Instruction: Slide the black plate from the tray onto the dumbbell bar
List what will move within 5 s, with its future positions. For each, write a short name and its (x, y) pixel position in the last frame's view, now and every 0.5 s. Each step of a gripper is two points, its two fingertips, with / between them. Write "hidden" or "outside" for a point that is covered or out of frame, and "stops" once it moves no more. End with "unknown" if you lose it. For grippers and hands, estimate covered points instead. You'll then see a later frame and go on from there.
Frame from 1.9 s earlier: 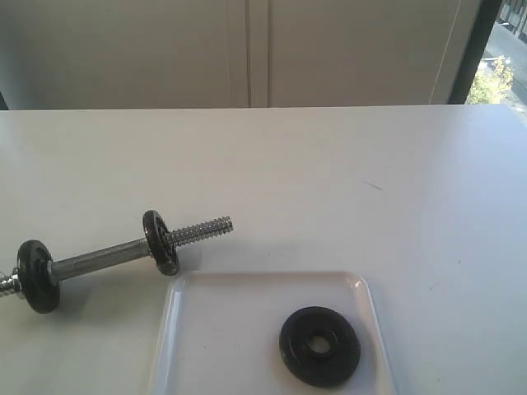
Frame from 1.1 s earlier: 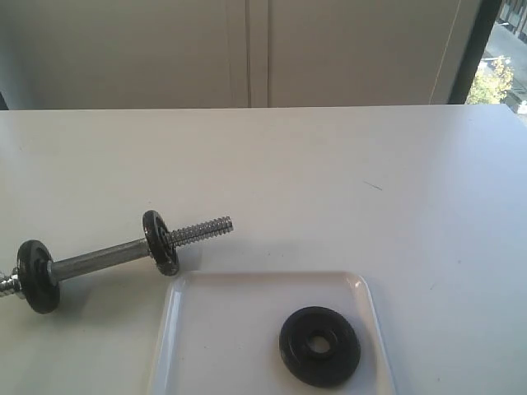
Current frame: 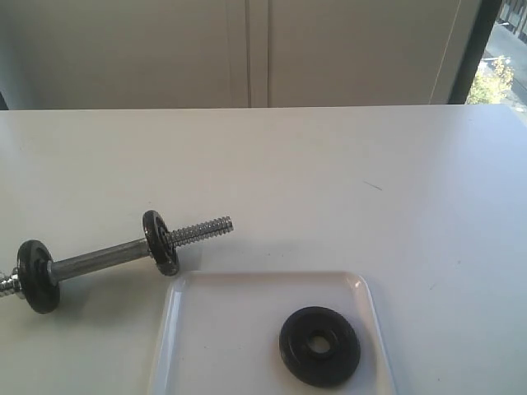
robot's left gripper: outside outside outside (129, 172)/(131, 175) (145, 174)/(161, 218) (148, 182)/(161, 229) (147, 182)/(161, 228) (151, 195)/(159, 217) (146, 199)/(154, 221) (144, 195)/(152, 218) (142, 189)/(150, 212)

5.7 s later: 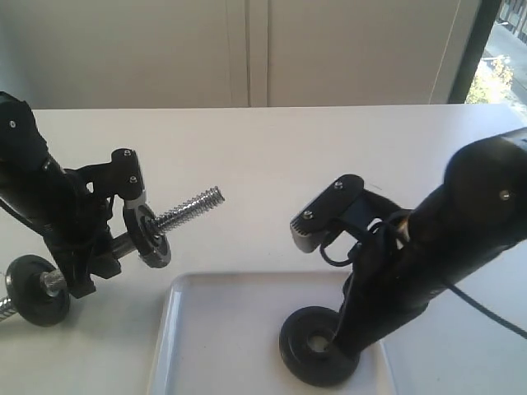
black weight plate: (319, 346) (319, 346) (319, 346) (320, 344) (321, 340) (321, 341) (316, 327) (304, 235) (286, 194) (263, 187) (240, 180)
robot's right gripper: (347, 321)/(349, 319) (332, 345)/(340, 335) (312, 356)/(349, 303) (310, 379)/(348, 303) (308, 385)/(342, 307) (309, 392)/(343, 316) outside/(344, 332) (285, 261)/(330, 214) (232, 181)/(270, 180) (219, 172)/(250, 186) (217, 172)/(248, 186)

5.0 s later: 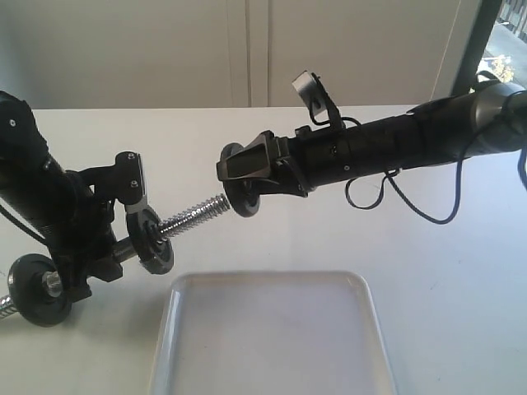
black weight plate: (240, 180) (236, 185) (231, 190) (229, 193) (228, 195) (226, 197) (225, 197) (219, 199) (191, 216) (172, 227) (169, 229)
robot's right gripper: (217, 172)/(248, 186) (208, 177)/(241, 189) (206, 182)/(236, 200) (212, 172)/(239, 192) (218, 179)/(246, 196) (201, 191)/(231, 204) (201, 191)/(232, 204) (199, 184)/(229, 202) (160, 207)/(194, 226) (142, 219)/(181, 234) (135, 223)/(176, 237)

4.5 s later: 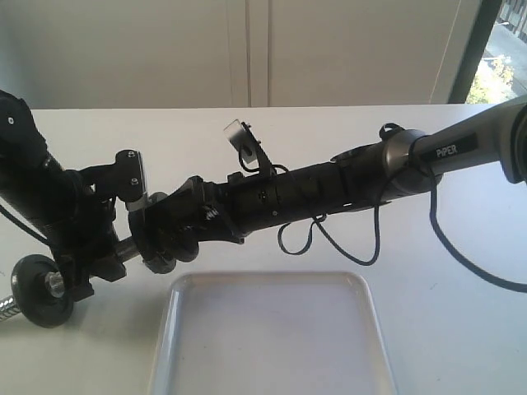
black weight plate: (173, 227) (170, 229) (167, 231) (165, 232) (169, 228) (170, 231) (176, 244) (181, 241) stops
robot's left gripper: (147, 194)/(155, 218) (144, 196)/(151, 220) (144, 196)/(150, 220) (144, 196)/(150, 220) (149, 190)/(157, 213) (148, 189)/(157, 212) (154, 199)/(163, 221) (157, 195)/(169, 220) (145, 163)/(163, 201) (91, 97)/(93, 99) outside
robot's right gripper: (142, 218)/(181, 233) (135, 223)/(176, 237) (135, 223)/(176, 237) (131, 222)/(175, 236) (161, 209)/(195, 225) (172, 231)/(204, 237) (230, 198)/(257, 211) (235, 190)/(259, 205) (242, 171)/(248, 178) (252, 137)/(252, 137) (358, 108)/(358, 108)

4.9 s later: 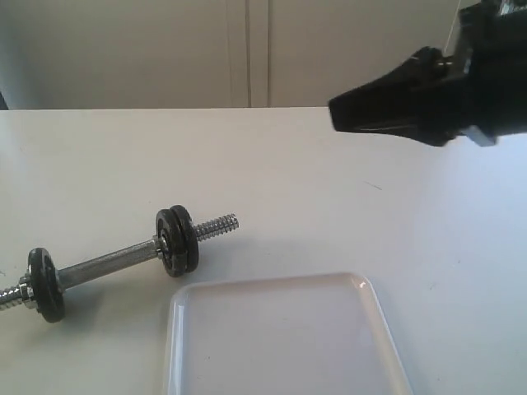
robot's right gripper: (334, 114)/(334, 114) (439, 73)/(439, 73) (446, 70)/(446, 70) (446, 70)/(446, 70) (446, 70)/(446, 70) (446, 70)/(446, 70) (446, 70)/(446, 70) (446, 70)/(446, 70) (446, 70)/(446, 70) (487, 59)/(487, 58) outside

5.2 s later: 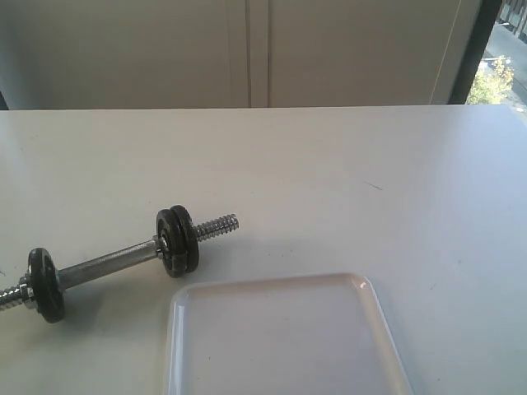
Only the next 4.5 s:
robot's right gripper: outside outside (521, 332)/(521, 332) outside outside outside outside outside outside outside

